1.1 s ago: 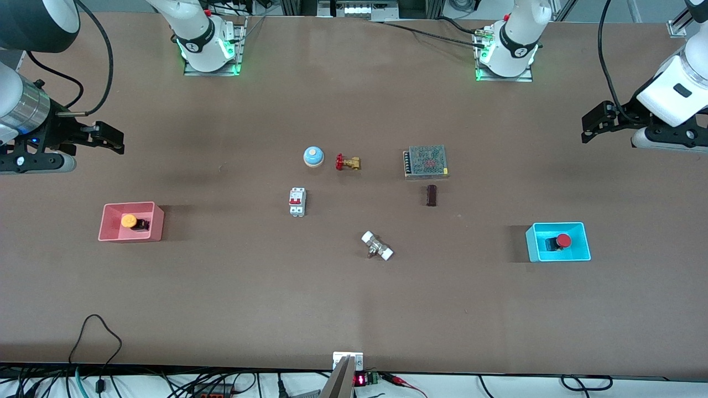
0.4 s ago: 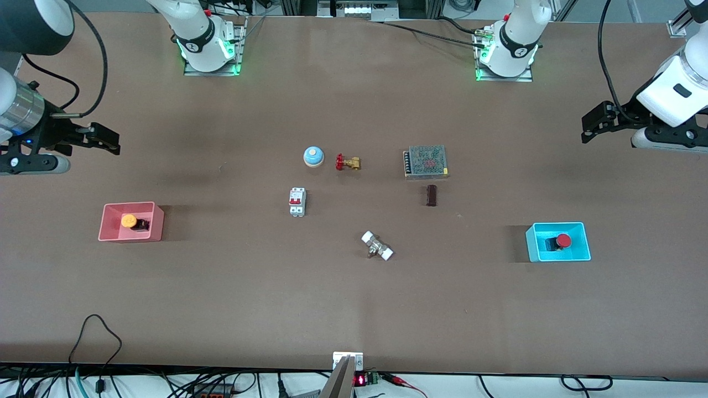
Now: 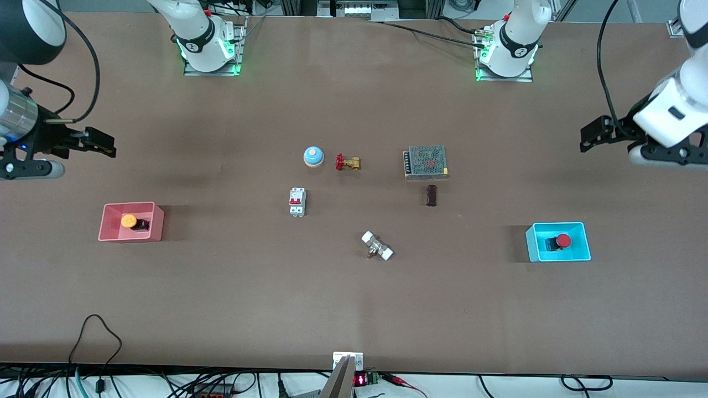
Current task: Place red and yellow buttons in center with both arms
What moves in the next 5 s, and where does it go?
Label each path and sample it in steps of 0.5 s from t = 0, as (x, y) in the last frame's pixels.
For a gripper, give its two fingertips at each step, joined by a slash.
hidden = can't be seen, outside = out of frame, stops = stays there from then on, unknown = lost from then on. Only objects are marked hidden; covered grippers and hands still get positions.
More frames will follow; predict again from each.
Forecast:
yellow push button: (135, 223) (135, 223) (135, 223) (135, 223) (135, 223) (135, 223) (133, 220) (128, 214) (125, 208) (163, 206) (201, 204)
robot's left gripper: (582, 148)/(626, 152) (560, 195)/(597, 197) (557, 245)/(589, 244) (544, 246)/(573, 246) (546, 242)/(559, 242) (566, 244)/(577, 244) (532, 235)/(545, 236) (441, 237)/(452, 237) (425, 239)/(438, 239) (419, 239)/(448, 239) (456, 236)/(492, 237)
robot's right gripper: (69, 154)/(111, 153) (96, 182)/(134, 181) (91, 205)/(126, 206) (101, 217)/(133, 219) (113, 225)/(144, 224) (118, 224)/(148, 223) (124, 225)/(147, 224) (129, 225)/(142, 225) (116, 211)/(130, 211) (184, 195)/(198, 195) (216, 205)/(229, 206)

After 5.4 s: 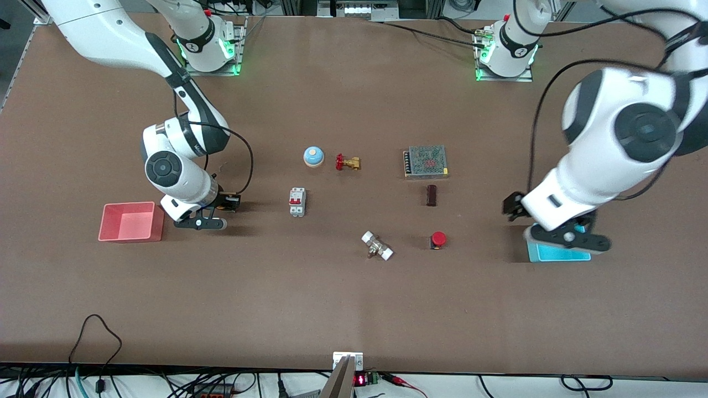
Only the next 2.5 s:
robot's left gripper: (514, 216)/(557, 223) (552, 196)/(598, 202) (572, 184)/(617, 188) (577, 157)/(623, 163) stops
robot's right gripper: (219, 206)/(231, 206) (216, 205)/(235, 206) (202, 213)/(231, 215) (140, 207)/(174, 211) (73, 160)/(114, 167) (70, 155)/(111, 162)

